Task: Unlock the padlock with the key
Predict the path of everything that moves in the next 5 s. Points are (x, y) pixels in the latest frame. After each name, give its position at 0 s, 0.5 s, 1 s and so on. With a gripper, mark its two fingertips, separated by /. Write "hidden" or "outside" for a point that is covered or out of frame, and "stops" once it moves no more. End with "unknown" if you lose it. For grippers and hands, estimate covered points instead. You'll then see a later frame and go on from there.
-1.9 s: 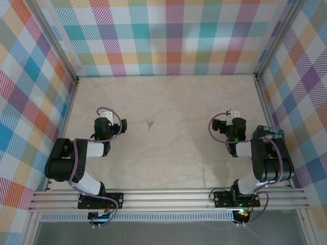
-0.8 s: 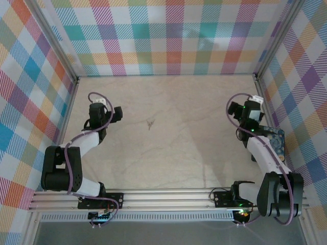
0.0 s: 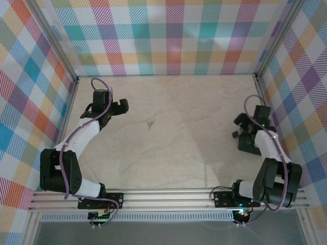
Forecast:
blue painted tin box: (253, 138) (200, 124) (197, 124) (193, 121) (179, 120) (177, 119) (177, 117) stops
small black padlock: (236, 134) (183, 123) (181, 124) hidden hidden (168, 132) (173, 131) (176, 130) stops
robot's left gripper: (107, 107)/(124, 104) (117, 109)/(135, 107) (155, 122)/(170, 124) (175, 134)/(188, 139) (169, 125)/(184, 130) (156, 109)/(170, 109) (162, 114)/(175, 113) (158, 117)/(171, 115) (146, 118)/(153, 118) (148, 123)/(152, 124) (151, 122)/(151, 122)
robot's right gripper: (239, 121)/(252, 132) (186, 117)/(199, 121) (202, 124)/(216, 131) (194, 107)/(205, 111) (175, 101)/(184, 104) (193, 120)/(203, 126) (186, 113)/(194, 121) (186, 106)/(195, 113) (194, 110)/(203, 117) (194, 114)/(203, 121) (193, 113)/(202, 119)

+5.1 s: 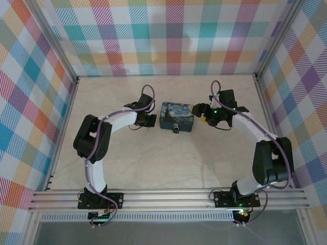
small silver keys on a ring: (150, 124) (160, 113) (164, 108) (163, 108) (162, 109) (162, 110) (163, 111) (161, 113) (161, 111) stops
robot's left gripper: (150, 123)/(150, 123) (158, 110)/(158, 110) (163, 108)/(163, 108) (163, 109)/(163, 109) (162, 110)/(162, 110) (161, 111)/(161, 111) (156, 115)/(162, 112) (152, 119)/(158, 114) (155, 116)/(159, 111) (156, 115)/(159, 111) (157, 114)/(158, 113)
robot's right gripper: (191, 113)/(200, 119) (175, 120)/(178, 123) (163, 113)/(166, 115) (163, 113)/(165, 114) (161, 113)/(162, 113) (161, 113)/(162, 114) (162, 115)/(162, 115) (164, 116)/(164, 116) (163, 112)/(164, 113) (162, 111)/(163, 111) (160, 112)/(160, 112)

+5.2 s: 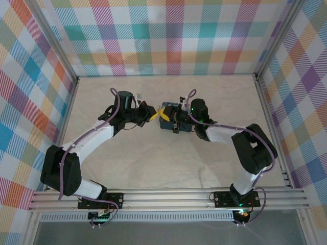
small silver keys on a ring: (159, 111) (161, 122) (166, 128) (167, 129) stops
robot's left gripper: (157, 113)/(157, 113) (158, 122)/(158, 122) (162, 127)/(163, 127) (163, 127)/(163, 127) (164, 127)/(164, 127) (162, 124)/(165, 124) (162, 126)/(164, 126) (162, 126)/(164, 126) (162, 128)/(162, 128) stops
robot's right gripper: (160, 112)/(160, 113) (172, 116)/(176, 119) (170, 128)/(172, 126) (169, 127)/(169, 125) (166, 128)/(166, 128) (168, 133)/(168, 133) (166, 125)/(166, 125) (166, 126)/(166, 126) (167, 128)/(169, 127) (169, 129)/(171, 126) (168, 129)/(168, 128)

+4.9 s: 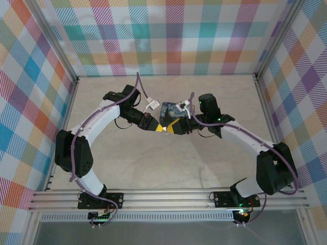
blue painted tin box: (177, 117) (177, 117) (177, 117) (177, 117) (177, 117) (177, 117) (177, 117) (178, 116) (180, 114) (182, 112) (173, 116)
small silver keys on a ring: (166, 131) (166, 131) (166, 131) (166, 133) (175, 129) (190, 124) (201, 127) (204, 131) (201, 136) (198, 141) (186, 133)
robot's left gripper: (162, 130)/(162, 130) (162, 130)/(162, 130) (162, 130)/(162, 130) (158, 124)/(160, 124) (155, 120)/(159, 120) (156, 128)/(164, 128) (171, 133)/(180, 134) (172, 129)/(181, 130) (172, 128)/(177, 129) (176, 122)/(181, 122) (175, 126)/(180, 124)
robot's right gripper: (168, 130)/(169, 128) (167, 128)/(167, 127) (165, 130)/(166, 130) (166, 133)/(166, 133) (167, 130)/(167, 130) (191, 122)/(191, 122) (204, 126)/(204, 126) (206, 128)/(206, 128) (204, 128)/(204, 128) (199, 141)/(199, 141) (187, 131)/(187, 131)

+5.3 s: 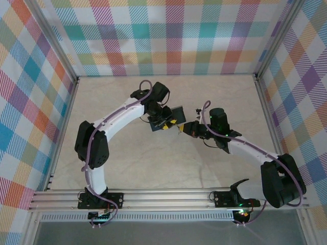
blue painted tin box: (167, 118) (164, 119) (162, 119) (160, 119) (160, 118) (160, 118) (159, 118) (158, 118) (157, 118) stops
small black padlock: (169, 124) (168, 123) (166, 123) (165, 124) (166, 122) (165, 122) (164, 122) (163, 122) stops
small silver keys on a ring: (179, 128) (173, 133) (173, 131) (173, 129) (173, 130) (172, 129) (171, 128) stops
robot's left gripper: (169, 126)/(173, 123) (168, 125)/(171, 121) (166, 124)/(169, 120) (164, 125)/(168, 121) (165, 124)/(168, 120) (164, 124)/(168, 120) stops
robot's right gripper: (181, 128)/(181, 128) (175, 132)/(175, 132) (175, 130)/(175, 130) (175, 128)/(175, 128) (174, 129)/(174, 129) (173, 128)/(173, 128) (172, 127)/(172, 127) (172, 127)/(172, 127) (171, 127)/(171, 127) stops

